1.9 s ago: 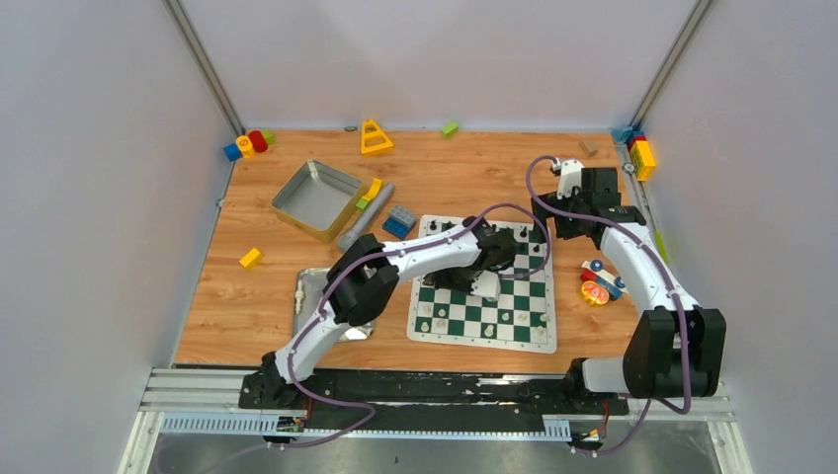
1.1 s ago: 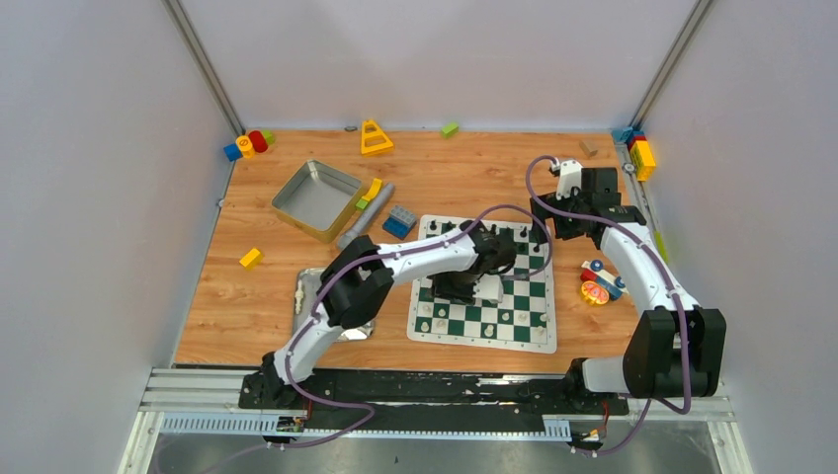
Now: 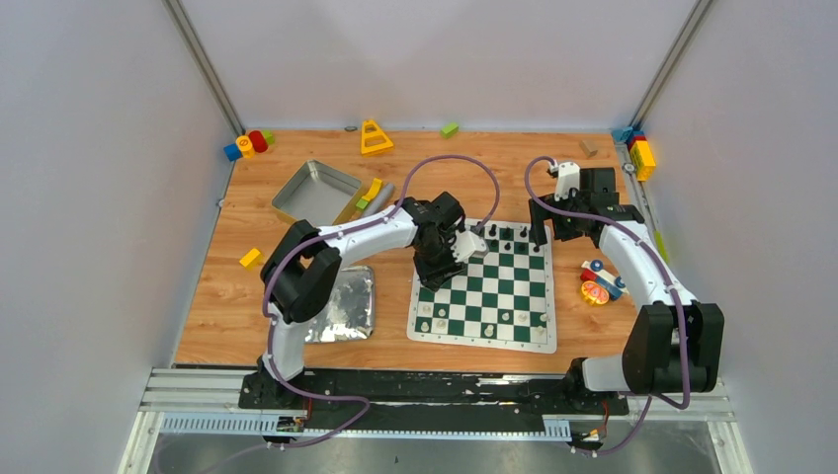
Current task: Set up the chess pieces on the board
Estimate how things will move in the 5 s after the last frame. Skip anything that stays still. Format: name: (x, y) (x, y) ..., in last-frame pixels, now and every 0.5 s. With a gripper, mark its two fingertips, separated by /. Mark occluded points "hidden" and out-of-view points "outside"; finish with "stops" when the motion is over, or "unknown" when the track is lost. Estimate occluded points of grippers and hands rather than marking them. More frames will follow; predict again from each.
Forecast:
robot's left gripper: (432, 278)/(436, 292) (436, 284)/(437, 290) (440, 287)/(440, 287) (465, 301)/(465, 301) (463, 307)/(463, 307) (462, 310)/(462, 310) (461, 309)/(461, 313) (450, 288)/(451, 304) (370, 282)/(375, 295) (334, 308)/(337, 319) (324, 313)/(328, 326)

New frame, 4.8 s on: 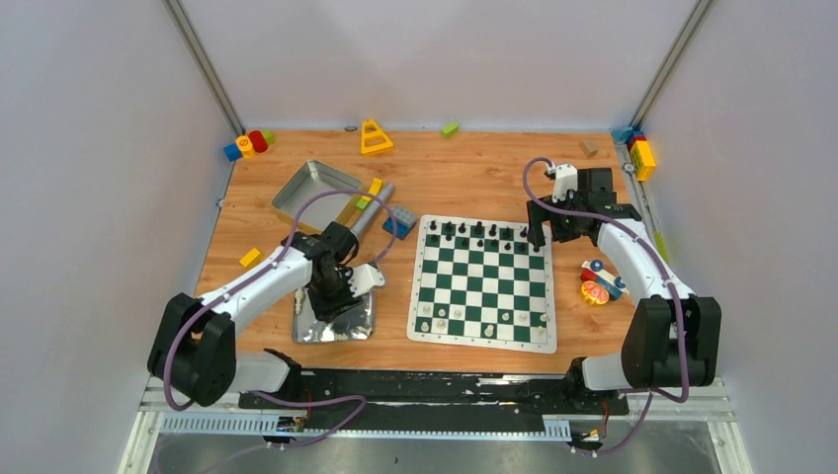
robot's left gripper: (326, 309)/(330, 322) (337, 307)/(341, 321) (361, 313)/(360, 327) (364, 318)/(361, 331) (365, 323)/(363, 330) (363, 317)/(363, 317) (398, 271)/(398, 271) (424, 272)/(424, 272) stops
robot's right gripper: (529, 238)/(561, 229) (529, 238)/(561, 229) (528, 239)/(560, 230) (528, 240)/(560, 232) (528, 240)/(560, 232) (519, 238)/(547, 229) (474, 234)/(483, 226) (441, 261)/(444, 253) (429, 266)/(431, 261) (425, 269)/(426, 267) (425, 269)/(426, 267)

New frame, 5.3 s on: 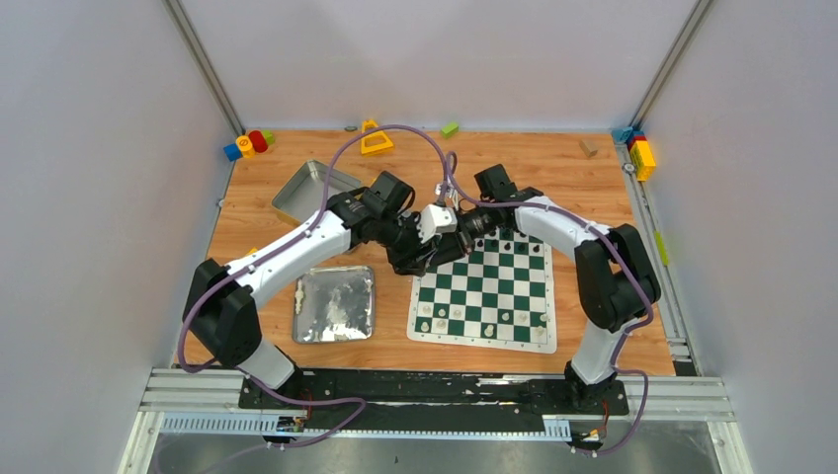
robot's left gripper: (419, 257)/(424, 274) (412, 227)/(422, 259) (443, 228)/(444, 250) (449, 232)/(450, 247) (451, 238)/(451, 244) (450, 242)/(450, 243) (444, 261)/(444, 262) (433, 284)/(433, 285) (438, 290)/(437, 291) (440, 295)/(440, 296) (443, 282)/(441, 300)
robot's right gripper: (431, 263)/(432, 261) (453, 241)/(454, 239) (457, 235)/(457, 233) (457, 235)/(457, 233) (457, 235)/(457, 234) (458, 235)/(458, 232) (522, 209)/(526, 206) (544, 211)/(549, 207) stops

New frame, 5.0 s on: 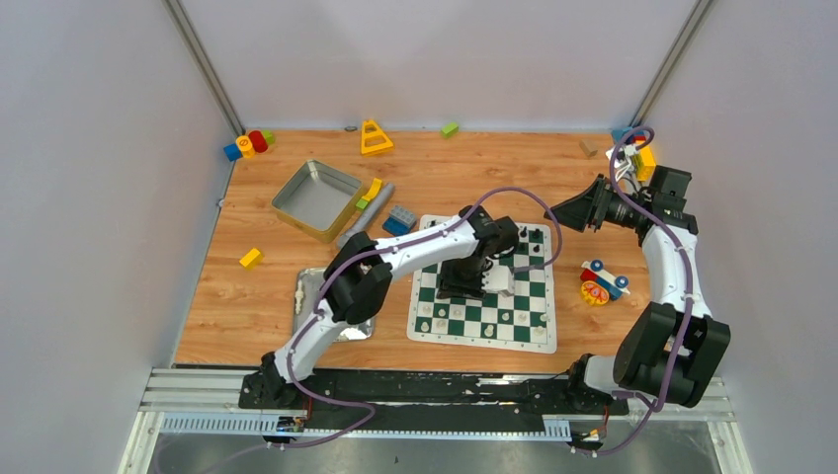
robot's left gripper: (443, 282)/(441, 299) (400, 249)/(406, 274) (347, 212)/(372, 237) (336, 219)/(362, 234) stops
robot's right gripper: (545, 212)/(550, 208) (538, 213)/(547, 209) (460, 264)/(472, 246) (439, 293)/(445, 280) (437, 297)/(441, 288) (439, 296)/(440, 293) (450, 285)/(451, 282) (464, 317)/(464, 314) (455, 329)/(455, 326) stops

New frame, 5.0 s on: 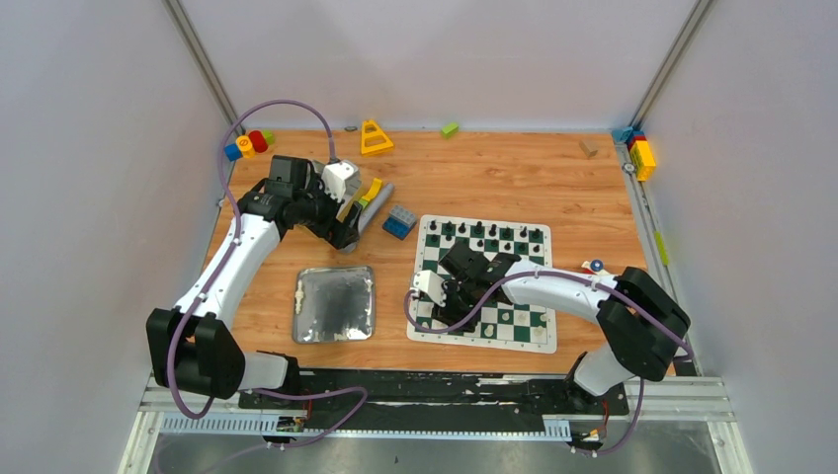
robot's left gripper: (333, 217)/(358, 237) (312, 236)/(337, 257) (295, 285)/(312, 300) (298, 292)/(310, 303) (300, 298)/(308, 306) (294, 297)/(306, 310) (297, 301)/(302, 306) (319, 293)/(321, 297) (354, 274)/(355, 279) (414, 268)/(415, 273) (428, 275)/(428, 281)
robot's right gripper: (454, 331)/(455, 319) (451, 299)/(456, 281) (452, 292)/(458, 276) (454, 294)/(458, 279) (454, 295)/(458, 281) (454, 297)/(458, 283) (454, 298)/(458, 284) (455, 299)/(459, 286) (461, 271)/(466, 261) (442, 258)/(444, 249) (438, 264)/(438, 259)

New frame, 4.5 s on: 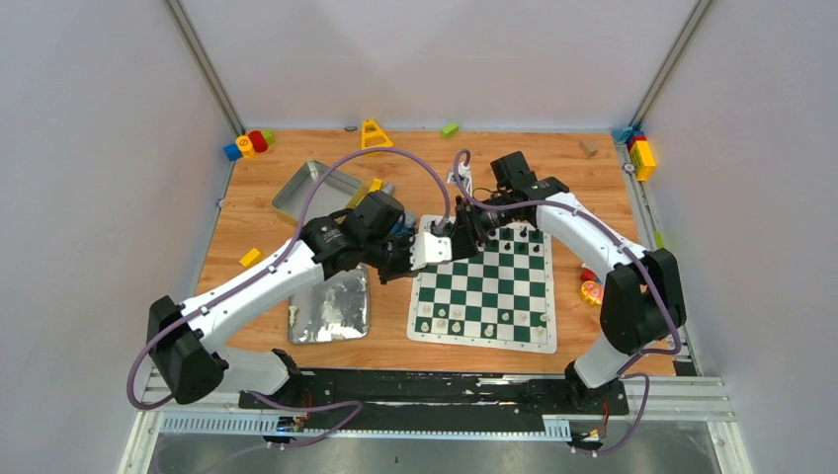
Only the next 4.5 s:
robot's left gripper: (417, 269)/(417, 275) (429, 275)/(428, 280) (429, 274)/(429, 280) (429, 275)/(428, 280) (418, 253)/(421, 285) (369, 231)/(384, 267) (345, 221)/(367, 250) stops
robot's right gripper: (441, 259)/(443, 250) (438, 264)/(438, 259) (433, 267)/(433, 265) (431, 268)/(431, 267) (443, 259)/(443, 258) (491, 276)/(492, 274) (510, 324)/(511, 321) (504, 327)/(505, 324) stops

